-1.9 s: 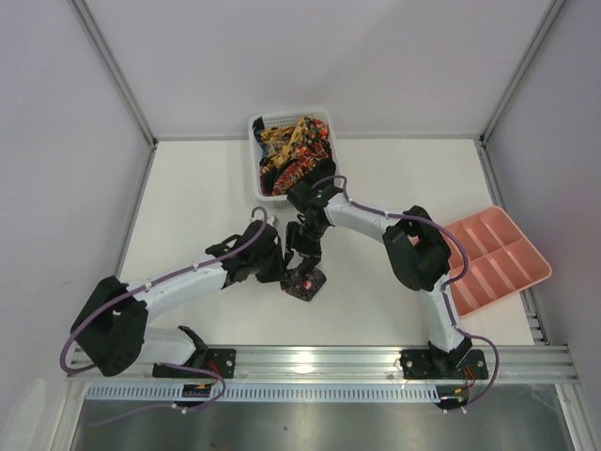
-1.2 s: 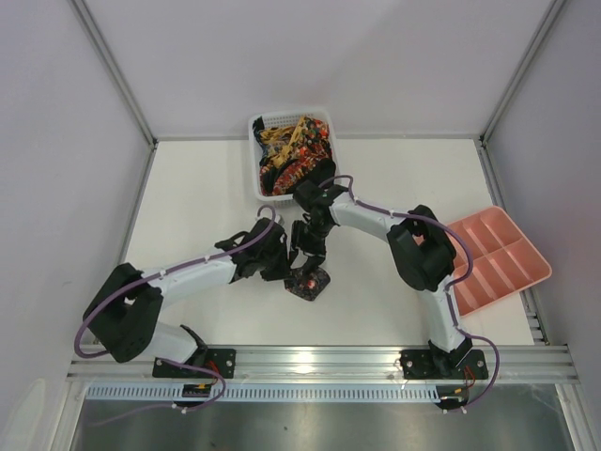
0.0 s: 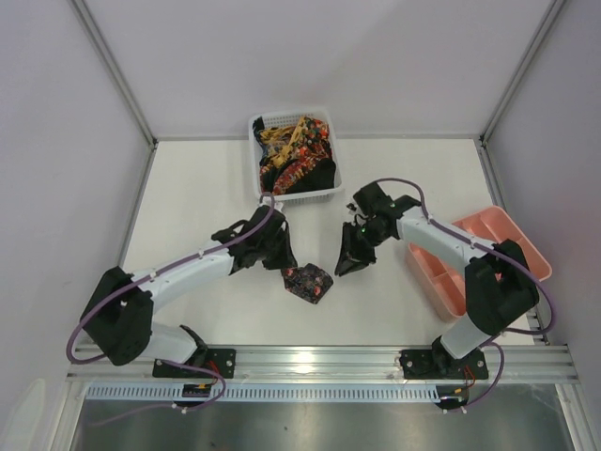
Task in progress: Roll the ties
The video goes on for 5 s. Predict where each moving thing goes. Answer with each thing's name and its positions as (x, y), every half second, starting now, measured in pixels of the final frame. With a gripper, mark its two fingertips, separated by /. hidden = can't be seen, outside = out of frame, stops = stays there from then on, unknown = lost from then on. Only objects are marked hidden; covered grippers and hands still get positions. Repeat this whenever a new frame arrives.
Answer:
robot's left gripper: (296, 264)/(296, 264) (303, 256)/(303, 256) (299, 266)/(299, 266) (296, 274)/(296, 274) (290, 274)/(290, 274) (294, 261)/(294, 261) (306, 261)/(306, 261) (311, 265)/(311, 265) (309, 269)/(309, 269) (304, 269)/(304, 269) (290, 282)/(290, 282)
robot's right gripper: (336, 273)/(339, 274) (329, 280)/(329, 280) (323, 280)/(323, 280) (315, 278)/(315, 278) (312, 283)/(312, 283) (311, 279)/(312, 280) (316, 253)/(333, 259) (327, 285)/(349, 295) (313, 275)/(330, 287) (318, 252)/(339, 263) (327, 237)/(330, 238)

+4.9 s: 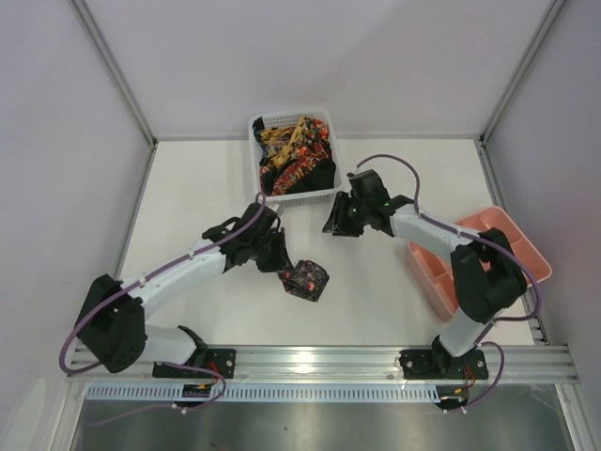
robot's left gripper: (293, 270)/(293, 270) (291, 305)/(291, 305) (290, 301)/(290, 301) (291, 297)/(291, 297) (291, 298)/(291, 298) (292, 297)/(292, 297) (292, 297)/(292, 297) (292, 297)/(292, 297) (292, 297)/(292, 297) (277, 305)/(277, 305) (285, 259)/(285, 259)
robot's right gripper: (324, 230)/(333, 233) (325, 252)/(325, 252) (315, 262)/(315, 262) (308, 278)/(308, 278) (314, 269)/(314, 269) (320, 267)/(320, 267) (320, 278)/(320, 278) (321, 268)/(321, 268) (309, 278)/(309, 278) (334, 261)/(342, 264) (343, 303)/(347, 304)

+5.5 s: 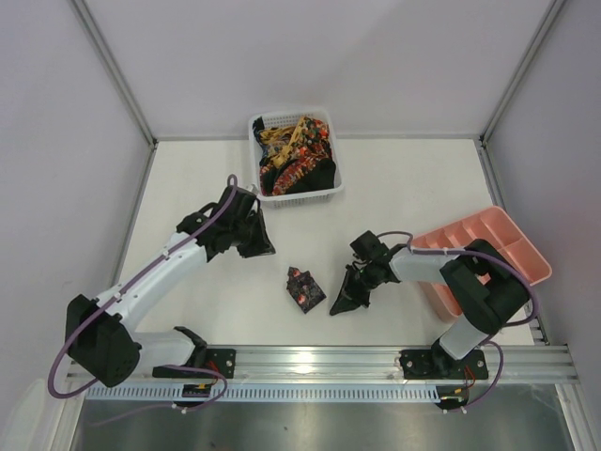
dark floral rolled tie: (305, 290) (296, 284) (293, 282) (293, 282) (292, 283) stops
robot's left gripper: (274, 250)/(274, 250) (270, 250)/(270, 250) (280, 261)/(280, 261) (291, 270)/(291, 270) (289, 271)/(289, 271) (285, 277)/(285, 277) (282, 272)/(282, 272) stops
robot's right gripper: (331, 312)/(331, 312) (315, 289)/(315, 289) (325, 260)/(327, 261) (324, 286)/(344, 294) (298, 279)/(317, 289) (291, 276)/(309, 286) (289, 277)/(308, 284) stops

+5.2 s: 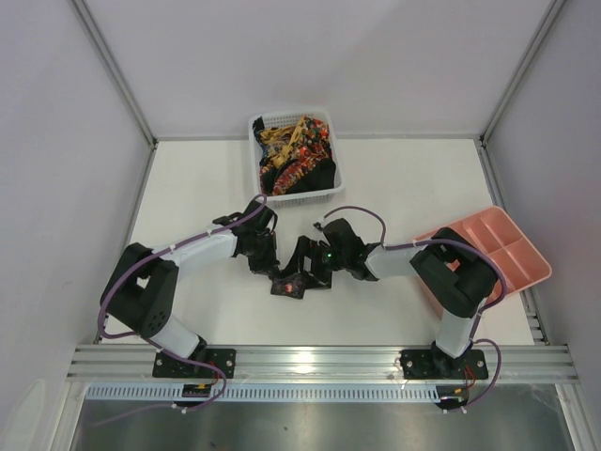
dark floral rolled tie: (288, 284) (286, 283) (294, 277) (333, 249) (379, 245) (419, 249) (424, 253) (428, 255) stops
robot's left gripper: (279, 274)/(279, 274) (278, 274)/(278, 274) (278, 274)/(278, 274) (277, 251)/(278, 251) (285, 256)/(285, 256) (291, 258)/(291, 258) stops
robot's right gripper: (281, 277)/(301, 286) (280, 277)/(297, 285) (289, 281)/(295, 282) (334, 249)/(340, 248) (390, 244)/(397, 243) (420, 249)/(428, 246) (428, 255)/(436, 252) (432, 255)/(440, 253) (429, 257)/(437, 254) (424, 261)/(432, 258) (421, 268)/(429, 264)

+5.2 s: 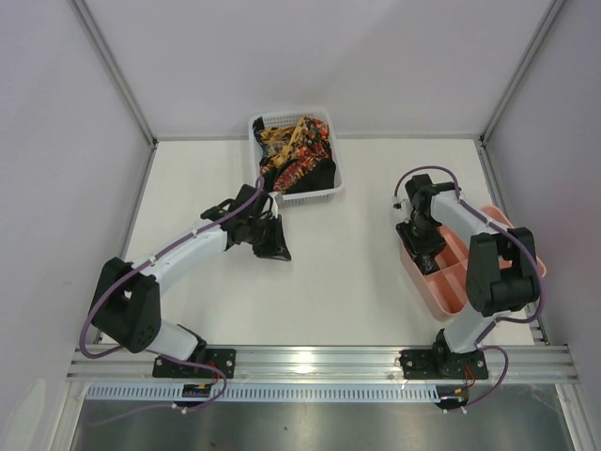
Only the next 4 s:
robot's left gripper: (289, 258)/(289, 258) (289, 258)/(289, 258) (289, 258)/(289, 258) (289, 256)/(289, 256) (290, 252)/(290, 252) (289, 252)/(289, 252) (287, 253)/(287, 253) (283, 254)/(285, 253) (270, 273)/(289, 267)
robot's right gripper: (416, 264)/(430, 259) (412, 262)/(431, 255) (410, 259)/(437, 250) (408, 260)/(436, 251) (413, 251)/(424, 247) (413, 256)/(419, 255) (407, 253)/(424, 249) (394, 238)/(425, 232) (370, 244)/(400, 243)

